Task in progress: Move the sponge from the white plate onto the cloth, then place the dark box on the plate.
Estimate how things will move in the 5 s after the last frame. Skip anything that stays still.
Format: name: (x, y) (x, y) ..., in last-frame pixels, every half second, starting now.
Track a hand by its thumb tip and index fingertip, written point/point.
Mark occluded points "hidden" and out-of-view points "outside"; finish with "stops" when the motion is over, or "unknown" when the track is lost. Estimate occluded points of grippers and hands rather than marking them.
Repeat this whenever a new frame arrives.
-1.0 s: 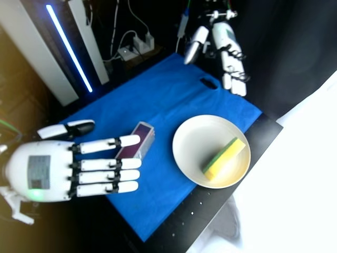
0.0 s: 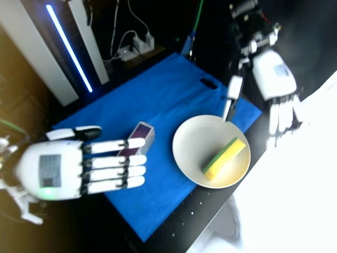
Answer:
yellow and green sponge: (224, 159) (224, 158) (224, 157) (220, 144) (196, 101) (177, 84) (172, 82) (166, 75) stops
dark purple box: (135, 149) (135, 149) (135, 149) (135, 149) (135, 149) (135, 149) (135, 149) (135, 148) (137, 142) (155, 114) (204, 99)
left robot hand: (101, 130)/(145, 142) (104, 132)/(146, 143) (107, 134)/(148, 144) (108, 134)/(147, 142) (110, 127)/(150, 134) (109, 124)/(149, 130) (108, 126)/(151, 133) (114, 137)/(154, 142) (122, 143)/(151, 145) (137, 114)/(169, 113) (185, 100)/(225, 97)
right robot hand: (225, 121)/(270, 144) (224, 131)/(252, 149) (223, 141)/(234, 154) (217, 132)/(224, 142) (193, 89)/(199, 96) (170, 70)/(180, 87) (160, 67)/(183, 94) (153, 59)/(183, 82) (152, 58)/(185, 82) (153, 57)/(191, 79) (156, 50)/(204, 69)

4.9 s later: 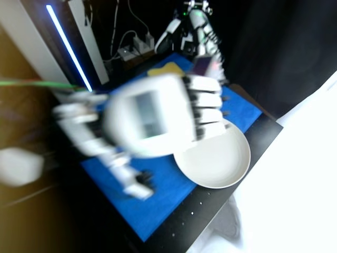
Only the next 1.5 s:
dark purple box: (200, 88) (214, 134) (210, 144) (213, 147)
left robot hand: (180, 91)/(223, 85) (198, 127)/(234, 133) (186, 121)/(241, 133) (156, 84)/(225, 104)
right robot hand: (156, 52)/(203, 69) (154, 44)/(209, 70) (153, 42)/(208, 69) (154, 38)/(210, 65)

